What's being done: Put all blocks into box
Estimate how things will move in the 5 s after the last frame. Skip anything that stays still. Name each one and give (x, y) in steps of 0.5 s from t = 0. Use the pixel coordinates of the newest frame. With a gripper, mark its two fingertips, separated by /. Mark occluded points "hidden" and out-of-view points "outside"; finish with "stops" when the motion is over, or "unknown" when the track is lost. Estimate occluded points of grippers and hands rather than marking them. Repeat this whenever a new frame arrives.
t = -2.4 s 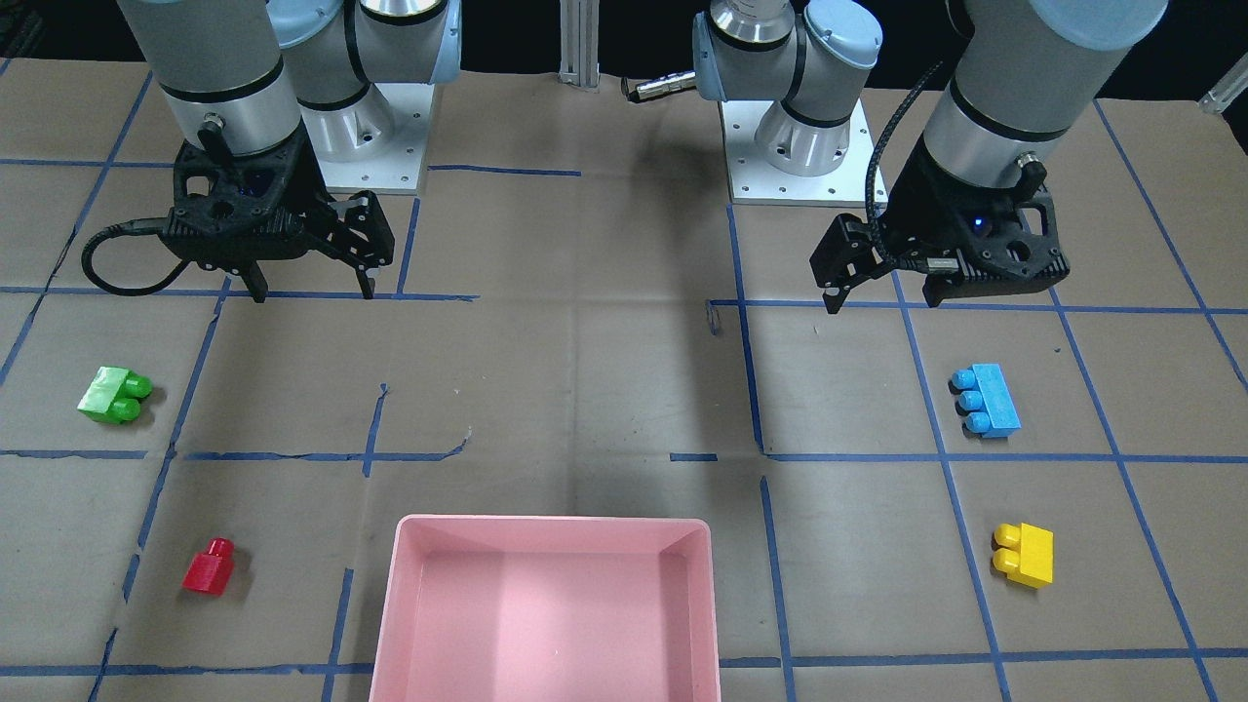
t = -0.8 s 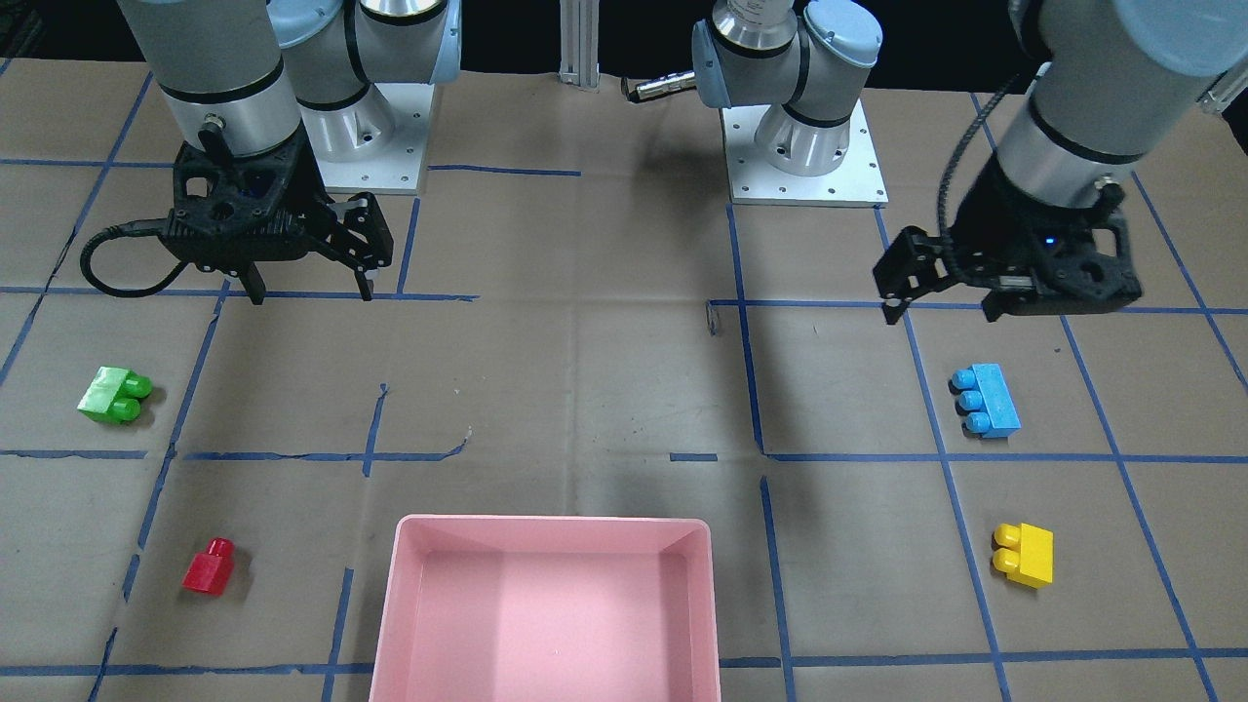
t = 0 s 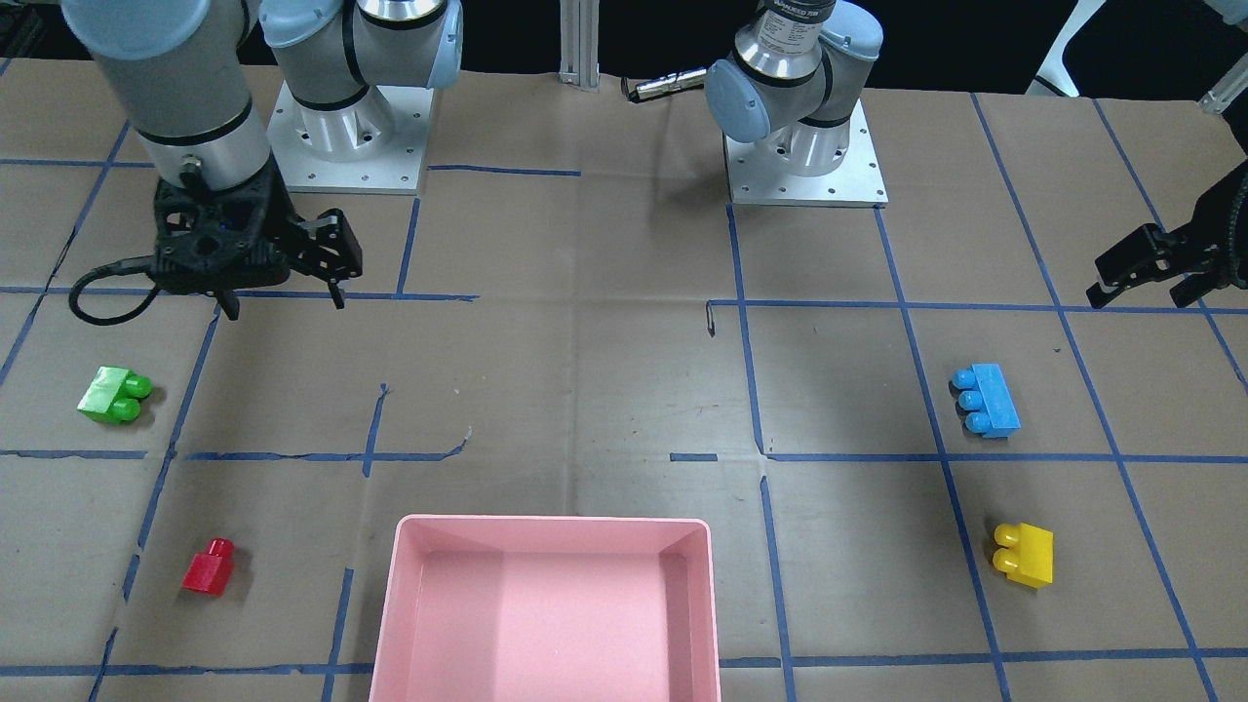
green block: (115, 396) (115, 396) (115, 396) (115, 396) (115, 396) (111, 400) (107, 400) (51, 404) (93, 449) (346, 586) (461, 627)
blue block: (987, 400) (987, 400) (987, 400) (987, 400) (987, 400) (981, 400) (977, 396) (1029, 379) (1070, 382) (1045, 446) (966, 526)
robot's left gripper: (1167, 303)/(1090, 304) (1131, 329)/(1063, 337) (1077, 385)/(1013, 393) (1039, 422)/(978, 428) (1006, 415)/(948, 418) (996, 413)/(943, 413) (990, 411)/(951, 411) (1024, 406)/(982, 406) (1123, 391)/(1072, 390) (1069, 469)/(1013, 472) (979, 576)/(922, 587)
robot's right gripper: (341, 307)/(246, 316) (221, 325)/(132, 327) (190, 344)/(111, 344) (158, 359)/(84, 352) (148, 390)/(74, 384) (153, 401)/(81, 396) (154, 401)/(87, 396) (113, 407)/(61, 403) (115, 438)/(46, 449) (373, 558)/(312, 598) (581, 642)/(536, 695)

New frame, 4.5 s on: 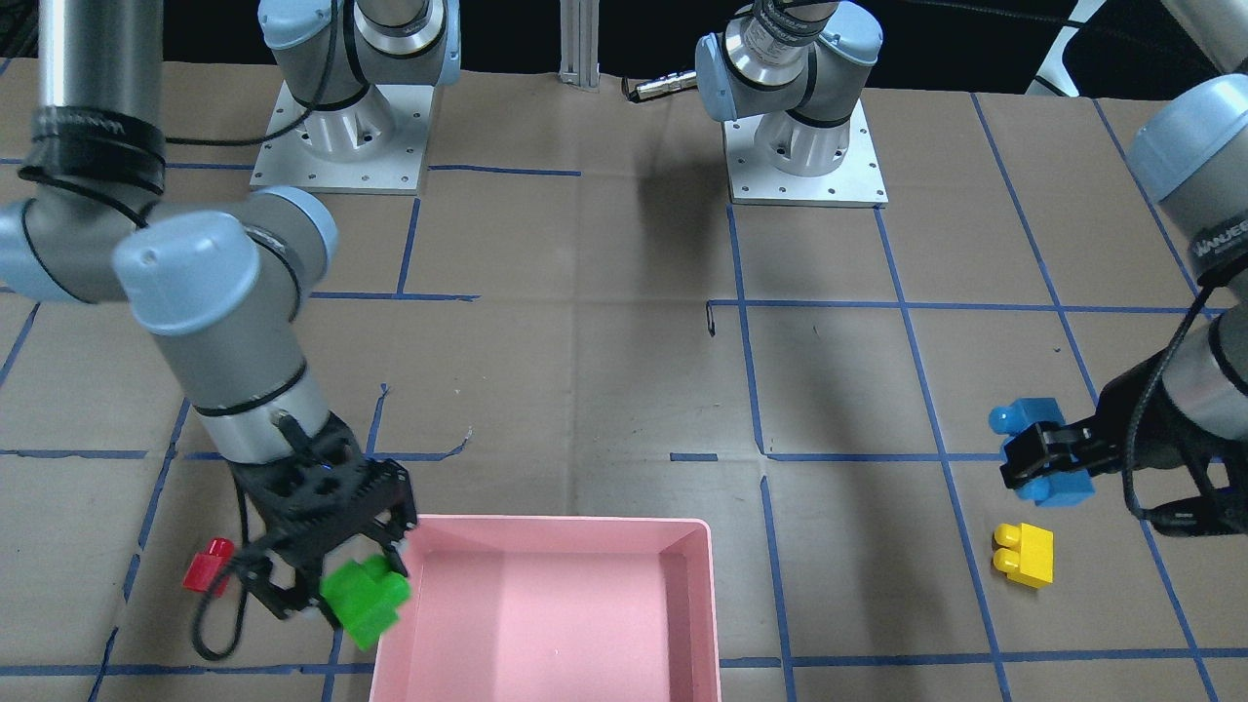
green block: (365, 597) (469, 630) (574, 662) (589, 663) stops
blue block: (1043, 450) (960, 532) (877, 613) (721, 628) (617, 640) (634, 647) (651, 654) (663, 659) stops
robot's left gripper: (1062, 475)/(1006, 479) (972, 584)/(915, 596) (858, 640)/(799, 660) (702, 623)/(642, 647) (647, 651)/(580, 673) (700, 651)/(604, 675) (904, 610)/(799, 623) (1102, 597)/(997, 584) (1214, 576)/(1116, 533) (1159, 583)/(1074, 542) (1087, 583)/(1011, 550)
robot's right gripper: (394, 570)/(335, 612) (584, 641)/(539, 693) (580, 602)/(514, 677) (383, 511)/(292, 567) (227, 471)/(138, 491) (250, 513)/(170, 521) (262, 548)/(187, 553) (257, 558)/(184, 560) (251, 564)/(182, 565) (234, 567)/(204, 567) (210, 568)/(179, 569)

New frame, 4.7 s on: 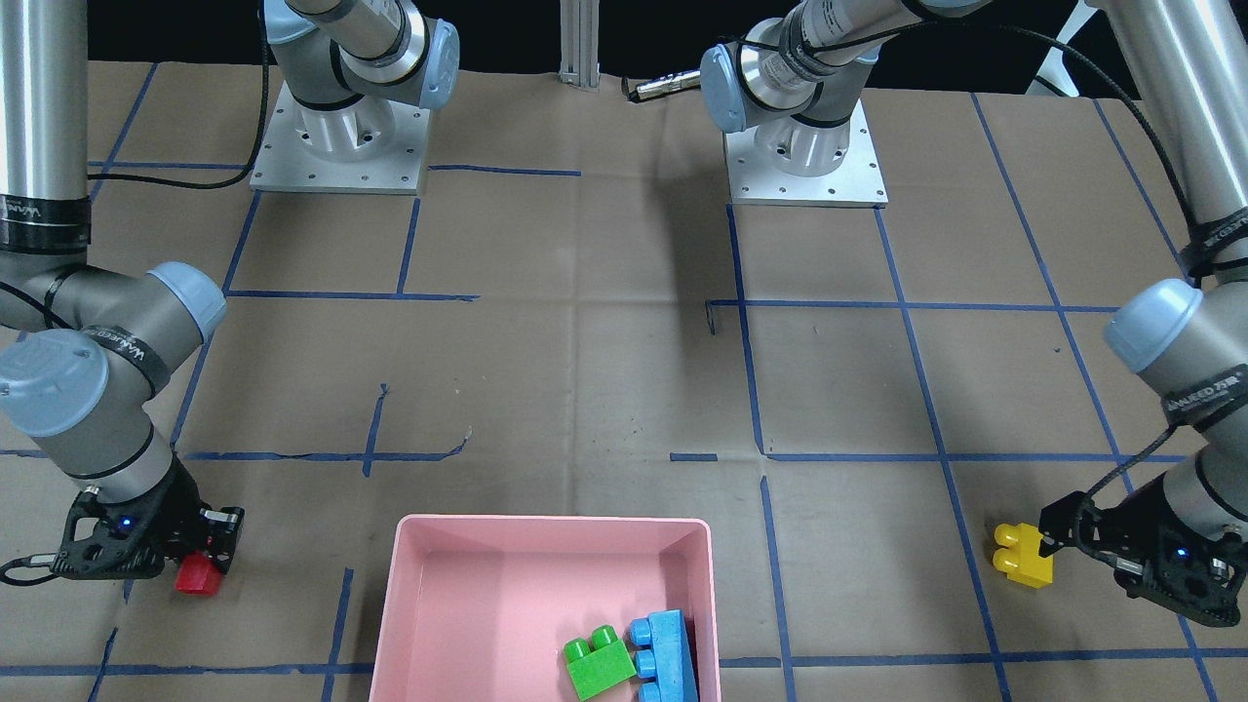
red block: (199, 569) (183, 568) (167, 567) (204, 577) (359, 615) (514, 654) (500, 624) stops
yellow block: (1024, 554) (1025, 555) (1027, 557) (1044, 552) (1097, 534) (1150, 516) (1038, 578) (864, 623) (687, 667) hidden hidden
robot's left gripper: (1127, 586)/(1045, 549) (1065, 581)/(993, 549) (1053, 576)/(988, 548) (1049, 569)/(999, 549) (1099, 553)/(1048, 536) (1164, 529)/(1107, 516) (1067, 582)/(1011, 584) (868, 636)/(811, 653) (679, 663)/(623, 681) (650, 676)/(592, 693) (721, 647)/(626, 668)
robot's right gripper: (231, 566)/(201, 567) (179, 568)/(145, 569) (112, 557)/(65, 567) (222, 561)/(171, 579) (394, 586)/(354, 608) (544, 611)/(498, 647) (547, 584)/(459, 648) (397, 406)/(287, 454) (389, 183)/(291, 198) (395, 158)/(310, 163) (369, 158)/(280, 160)

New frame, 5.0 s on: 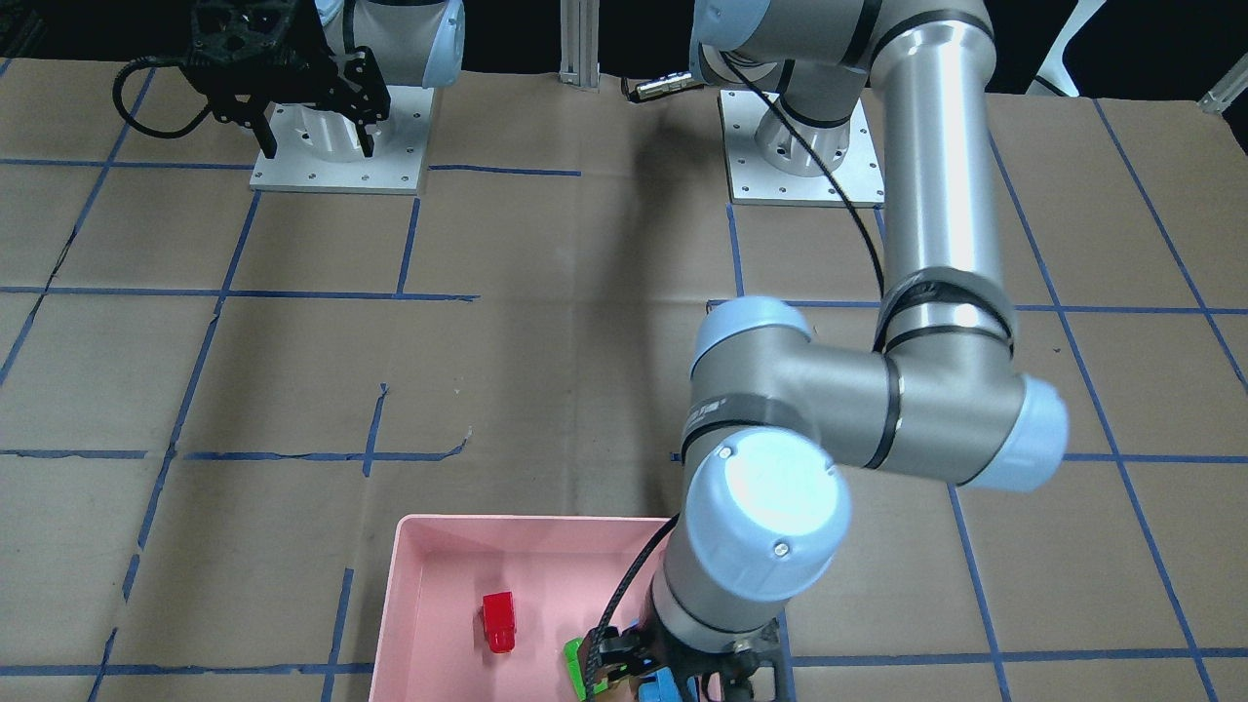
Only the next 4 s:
robot's left gripper: (735, 639)/(639, 660) (874, 508)/(776, 513) (919, 386)/(826, 383) (916, 327)/(825, 325) (903, 314)/(814, 313) (899, 312)/(809, 311) (901, 311)/(810, 310) (902, 318)/(811, 317) (903, 321)/(812, 320)
robot's right gripper: (368, 158)/(280, 160) (366, 161)/(277, 162) (362, 167)/(272, 169) (360, 173)/(267, 175) (356, 176)/(262, 178) (340, 196)/(240, 199) (342, 203)/(242, 206) stops

